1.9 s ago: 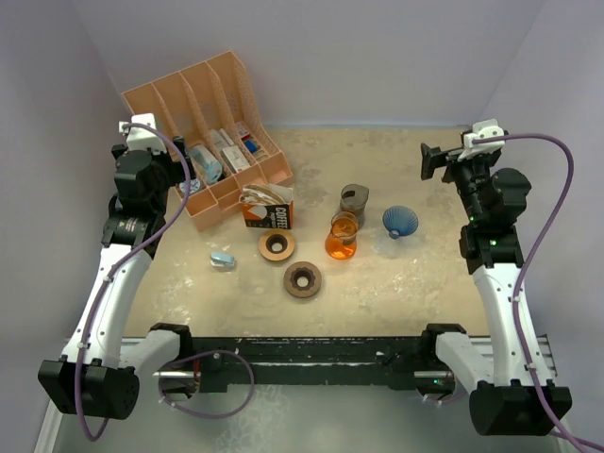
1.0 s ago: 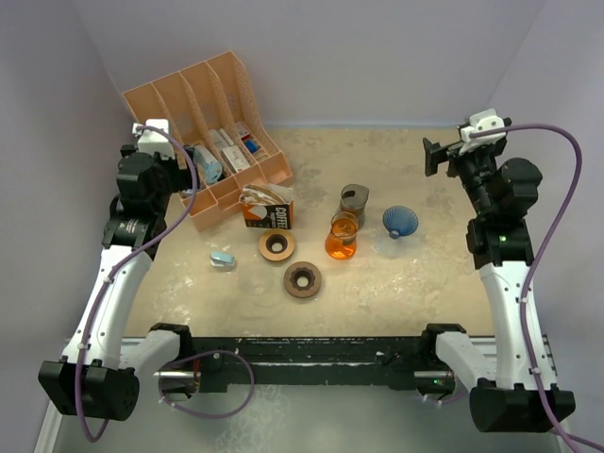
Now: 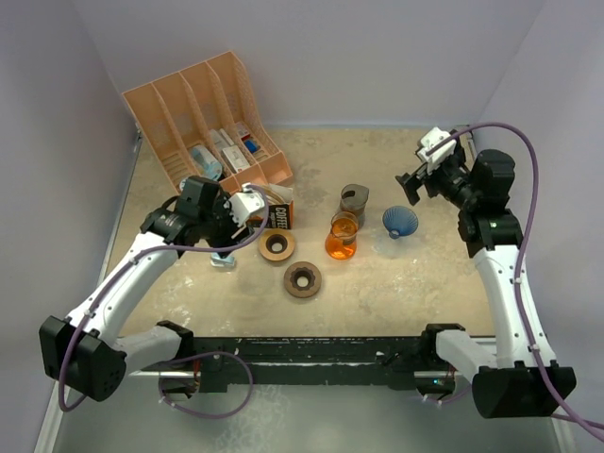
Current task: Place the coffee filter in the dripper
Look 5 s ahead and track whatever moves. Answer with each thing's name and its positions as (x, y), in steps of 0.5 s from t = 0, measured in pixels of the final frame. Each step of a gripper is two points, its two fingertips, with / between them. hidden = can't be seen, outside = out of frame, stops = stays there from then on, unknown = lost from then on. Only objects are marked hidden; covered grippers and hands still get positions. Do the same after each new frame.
orange glass carafe: (342, 237) (342, 237) (342, 237) (342, 237) (342, 237) (344, 238) (345, 240) (343, 246) (340, 254) stops
robot's left gripper: (225, 226)/(239, 246) (235, 226)/(246, 243) (232, 221)/(243, 239) (226, 218)/(239, 235) (225, 218)/(238, 235) (224, 217)/(238, 235) (224, 217)/(238, 235) (224, 214)/(237, 233) (226, 214)/(238, 233) (228, 215)/(240, 234) (240, 215)/(253, 239)
robot's right gripper: (397, 175)/(426, 147) (367, 188)/(389, 160) (351, 199)/(366, 174) (345, 209)/(354, 196) (349, 216)/(357, 204) (350, 219)/(354, 211) (351, 217)/(351, 216) (349, 224)/(349, 223) (337, 235)/(337, 235) (339, 236)/(339, 234) (349, 217)/(354, 202)

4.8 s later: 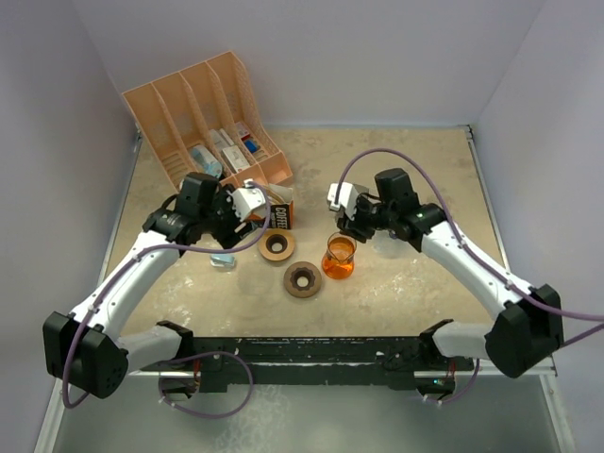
robot's left gripper: (232, 214)/(245, 237) (268, 219)/(278, 247) (298, 248)/(301, 280) (303, 263)/(300, 293) (305, 277)/(298, 302) (302, 285)/(297, 301) (299, 287)/(296, 297) (299, 262)/(296, 273) (319, 237)/(318, 249) (341, 250)/(340, 261) (343, 255)/(341, 265)
robot's right gripper: (340, 231)/(344, 217) (381, 196)/(392, 182) (401, 191)/(418, 178) (404, 190)/(424, 176) (406, 190)/(427, 175) (406, 189)/(428, 175) (407, 190)/(428, 175) (408, 189)/(430, 175) (410, 189)/(432, 175) (424, 187)/(455, 175) (424, 188)/(458, 175)

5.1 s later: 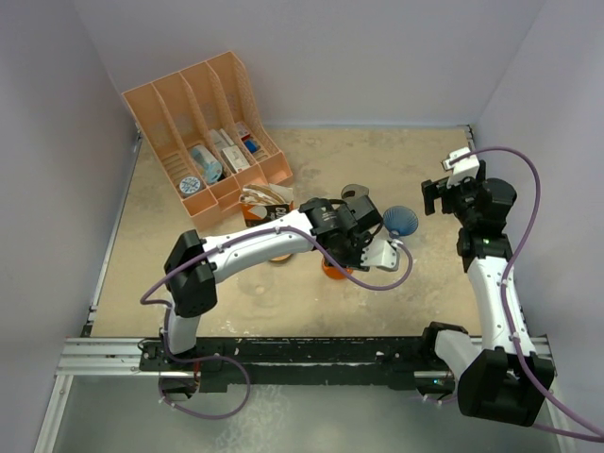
blue ribbed cone dripper: (400, 222) (400, 222) (400, 222) (400, 222) (400, 222) (401, 221) (402, 221) (401, 221) (400, 217) (393, 196) (365, 215)
robot's left gripper: (343, 256)/(341, 266) (342, 253)/(339, 268) (341, 240)/(338, 267) (299, 188)/(309, 214) (235, 162)/(257, 178) (209, 168)/(238, 183) (213, 168)/(241, 185) (215, 168)/(243, 185) (240, 174)/(263, 196) (267, 159)/(281, 189) (281, 173)/(288, 205)
robot's right gripper: (424, 188)/(458, 175) (422, 188)/(456, 174) (421, 189)/(456, 174) (416, 193)/(449, 175) (413, 196)/(443, 176) (416, 206)/(432, 195) (412, 210)/(422, 203) (406, 215)/(410, 212) (406, 210)/(406, 210) (398, 180)/(398, 180) (356, 197)/(356, 197)

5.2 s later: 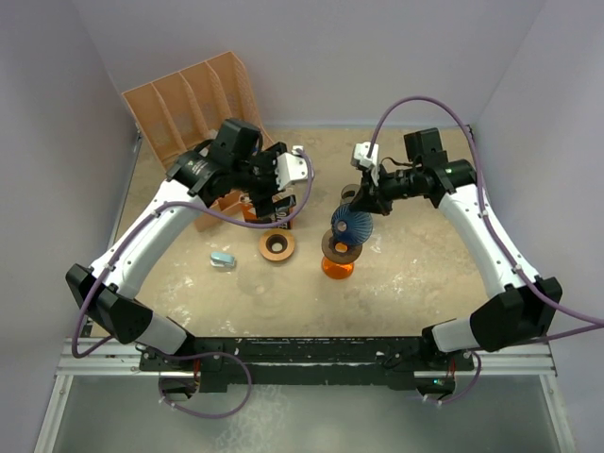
blue ribbed cone dripper: (352, 225) (351, 228) (346, 238) (344, 239) (341, 235) stops
robot's left gripper: (282, 177)/(288, 210) (286, 182)/(290, 214) (288, 182)/(290, 215) (294, 201)/(292, 230) (321, 232)/(313, 257) (328, 244)/(324, 257) (331, 247)/(329, 250) stops
robot's right gripper: (350, 207)/(350, 207) (350, 210)/(350, 209) (344, 223)/(344, 223) (342, 224)/(342, 223) (339, 220)/(340, 219) stops

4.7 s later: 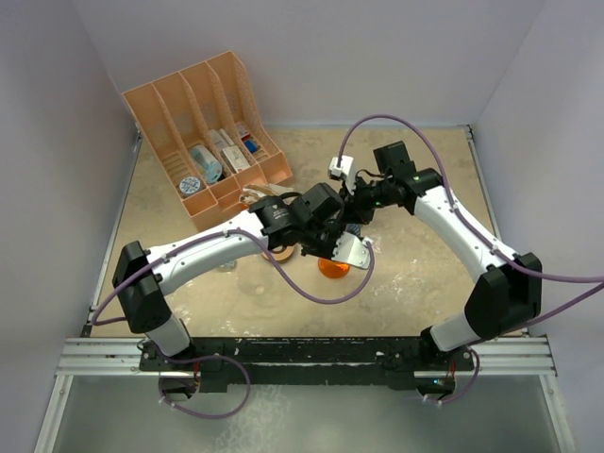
robot's left gripper: (331, 248)/(330, 251) (331, 248)/(330, 251) (336, 246)/(335, 250) (333, 241)/(329, 258) (317, 219)/(316, 240) (263, 180)/(274, 198) (234, 166)/(245, 174) (248, 176)/(254, 184) (253, 183)/(255, 187) stops
robot's right gripper: (339, 220)/(339, 219) (339, 219)/(339, 218) (340, 214)/(342, 210) (341, 207)/(344, 200) (364, 179)/(372, 167) (369, 166)/(388, 144) (369, 170)/(390, 149) (373, 173)/(394, 152) (373, 176)/(394, 155) stops

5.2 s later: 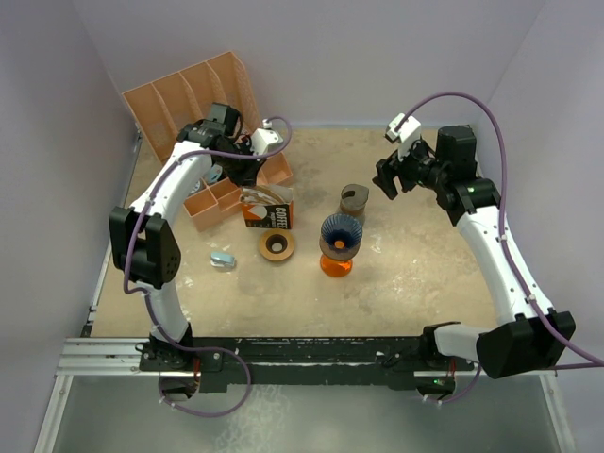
robot's left gripper: (255, 183)/(256, 185) (255, 186)/(256, 188) (256, 186)/(256, 186) (258, 181)/(259, 182) (261, 171)/(266, 178) (259, 172)/(265, 187) (265, 182)/(265, 184) (254, 186)/(254, 188) (256, 182)/(256, 185) (264, 180)/(265, 186) (266, 189)/(266, 190)

